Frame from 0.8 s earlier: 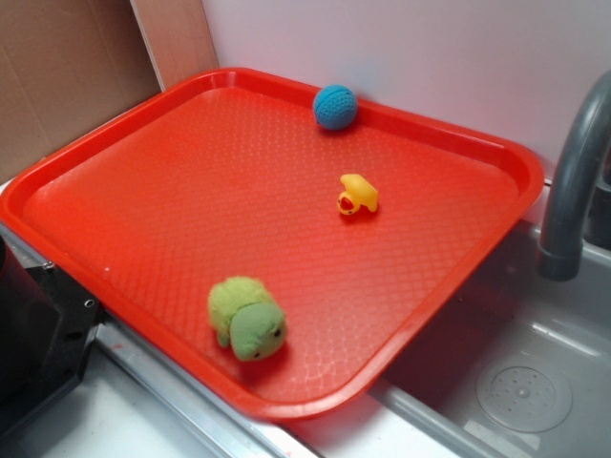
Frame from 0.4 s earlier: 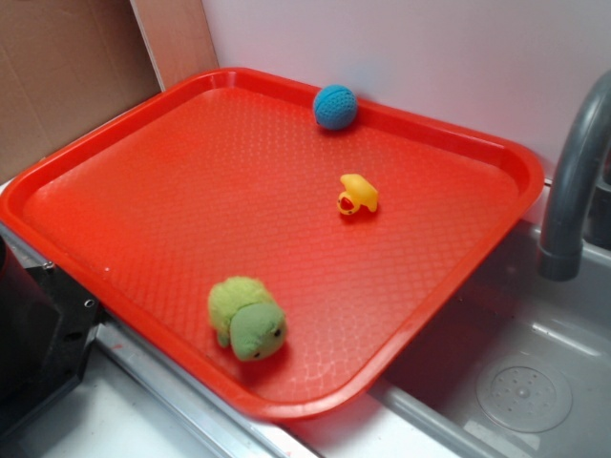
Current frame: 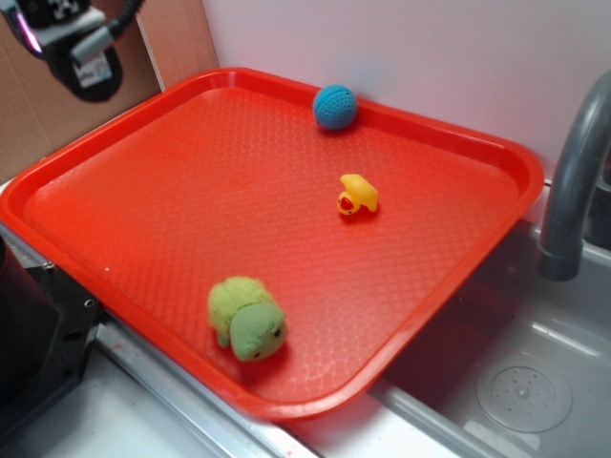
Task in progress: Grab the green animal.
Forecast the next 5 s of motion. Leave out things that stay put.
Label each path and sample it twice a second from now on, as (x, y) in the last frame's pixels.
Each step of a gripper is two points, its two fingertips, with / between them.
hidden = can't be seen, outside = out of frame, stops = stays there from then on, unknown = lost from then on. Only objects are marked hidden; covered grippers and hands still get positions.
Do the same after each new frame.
green plush turtle: (246, 318) (246, 318) (246, 318) (246, 318) (246, 318) (246, 318) (250, 323) (278, 315) (241, 286) (157, 192) (81, 116)
robot's right gripper: (71, 58)/(110, 87) (187, 132)/(180, 199) (257, 205)/(206, 272) (261, 258)/(196, 315) (255, 254)/(197, 316) (249, 241)/(195, 307) (287, 294)/(224, 357) (319, 322)/(270, 376) (300, 317)/(267, 361) (197, 197)/(188, 230) (111, 127)/(131, 147)

